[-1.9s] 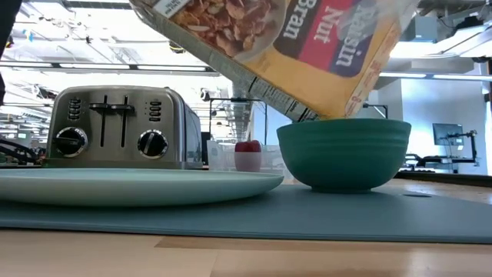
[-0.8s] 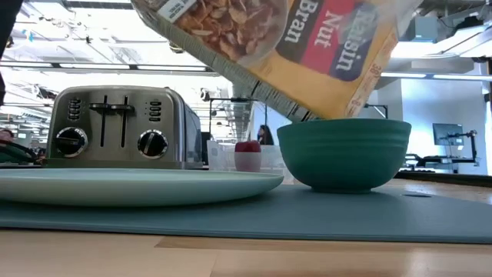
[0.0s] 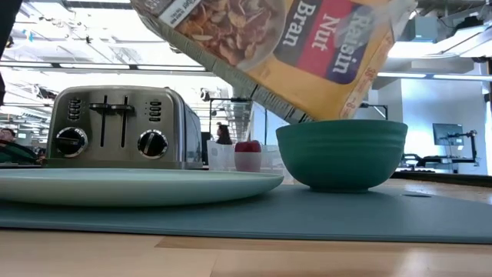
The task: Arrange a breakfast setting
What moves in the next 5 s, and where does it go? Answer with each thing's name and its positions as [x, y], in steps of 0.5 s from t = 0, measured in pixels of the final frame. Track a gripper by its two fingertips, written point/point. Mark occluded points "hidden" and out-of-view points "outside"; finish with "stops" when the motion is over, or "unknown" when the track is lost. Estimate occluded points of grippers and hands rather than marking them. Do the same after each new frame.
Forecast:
yellow Raisin Nut Bran cereal box: [272, 15] [251, 8] [243, 10] [235, 12] [231, 14] [242, 16] [230, 15] [224, 10] [221, 4] [219, 0] hidden
robot's left gripper: outside outside outside [156, 11]/outside [158, 19]/[151, 5] [169, 25]/[162, 12] [153, 35]/[145, 22] [151, 18]/[143, 4] outside outside outside

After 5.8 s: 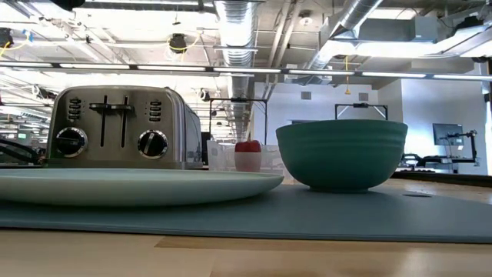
yellow Raisin Nut Bran cereal box: hidden hidden hidden [321, 8] [344, 51] [360, 82] [363, 103] [356, 110] stops
robot's left gripper: outside outside [217, 0]/outside [186, 56]/[195, 39] [189, 73]/[200, 59] [190, 73]/[200, 58] [190, 73]/[200, 58] [190, 73]/[200, 57] stops
robot's right gripper: outside outside outside outside [359, 37]/[361, 37] [370, 73]/[372, 74] [370, 95]/[373, 95] [373, 102]/[380, 102] [371, 97]/[381, 98] [376, 103]/[385, 102] [377, 94]/[384, 96]

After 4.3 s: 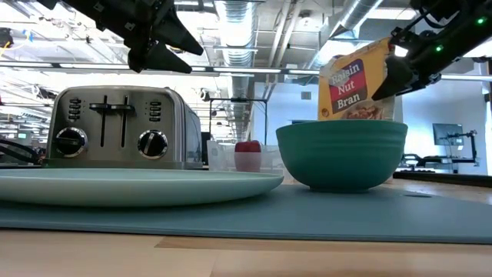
robot's left gripper: [192, 70]/[202, 54] [192, 70]/[202, 54] [192, 70]/[202, 54] [194, 67]/[203, 52] [199, 22]/[206, 1] [182, 37]/[196, 22] [167, 64]/[185, 56] [161, 85]/[180, 80] [165, 94]/[178, 93] [167, 93]/[174, 92] [170, 96]/[173, 96]
robot's right gripper: [371, 98]/[381, 97] [377, 100]/[385, 101] [379, 89]/[386, 92] [400, 77]/[402, 89] [418, 39]/[402, 59] [437, 35]/[410, 51] [428, 18]/[405, 30] [400, 41]/[385, 45] stops

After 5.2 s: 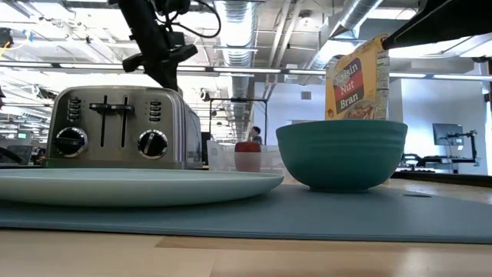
slice of toast: [175, 106] [178, 78] [196, 50] [196, 47] [196, 45] [192, 60] [183, 102] [166, 136] [153, 156] [151, 176] [151, 176]
robot's left gripper: [175, 93]/[175, 93] [179, 64]/[180, 64] [193, 33]/[193, 33] outside outside [188, 38]/[188, 37] [173, 89]/[173, 89] [162, 116]/[161, 117] [149, 130]/[142, 135] [184, 98]/[172, 97] [210, 108]/[201, 104]
robot's right gripper: [400, 40]/[386, 45] [400, 40]/[386, 45] [400, 40]/[386, 45] [398, 31]/[384, 39] [395, 40]/[380, 48] [420, 26]/[396, 39] [425, 19]/[399, 35] [425, 19]/[399, 34] [426, 19]/[400, 35] [416, 22]/[393, 39] [351, 15]/[343, 33]

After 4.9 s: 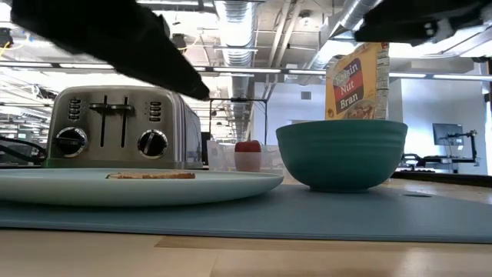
red apple: [248, 157] [248, 157] [248, 157] [248, 157] [248, 157] [248, 157] [247, 157] [246, 157] [246, 144] [263, 97] [310, 69]
robot's left gripper: [209, 96]/[202, 90] [202, 128]/[191, 132] [156, 80]/[141, 63] [140, 76]/[123, 52] [147, 78]/[130, 59] [147, 85]/[130, 68] [146, 85]/[128, 67] [146, 85]/[128, 68] [146, 85]/[128, 68] [146, 86]/[128, 69] [147, 83]/[129, 65]
robot's right gripper: [367, 19]/[357, 37] [281, 25]/[286, 31] [253, 69]/[265, 67] [246, 82]/[258, 85] [234, 93]/[252, 97] [234, 127]/[254, 127] [233, 147]/[253, 147] [233, 149]/[253, 149] [234, 143]/[251, 141] [242, 74]/[257, 78] [307, 30]/[316, 40]

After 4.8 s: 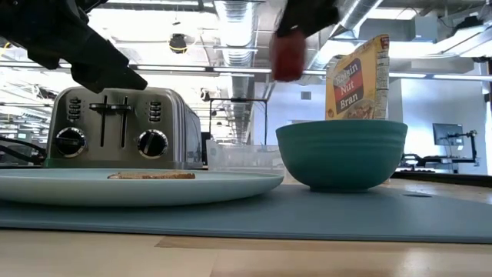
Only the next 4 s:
red apple: [288, 56] [344, 89] [401, 123] [411, 137] [409, 147] [407, 157] [407, 147] [344, 106] [276, 106]
robot's left gripper: [146, 85]/[129, 67] [147, 83]/[130, 64] [150, 84]/[135, 66] stops
robot's right gripper: [279, 36]/[289, 46] [352, 54]/[360, 64] [398, 103]/[406, 108] [394, 127]/[401, 130] [393, 136]/[400, 139] [392, 136]/[399, 138] [394, 131]/[400, 135] [336, 76]/[344, 84] [261, 74]/[272, 82]

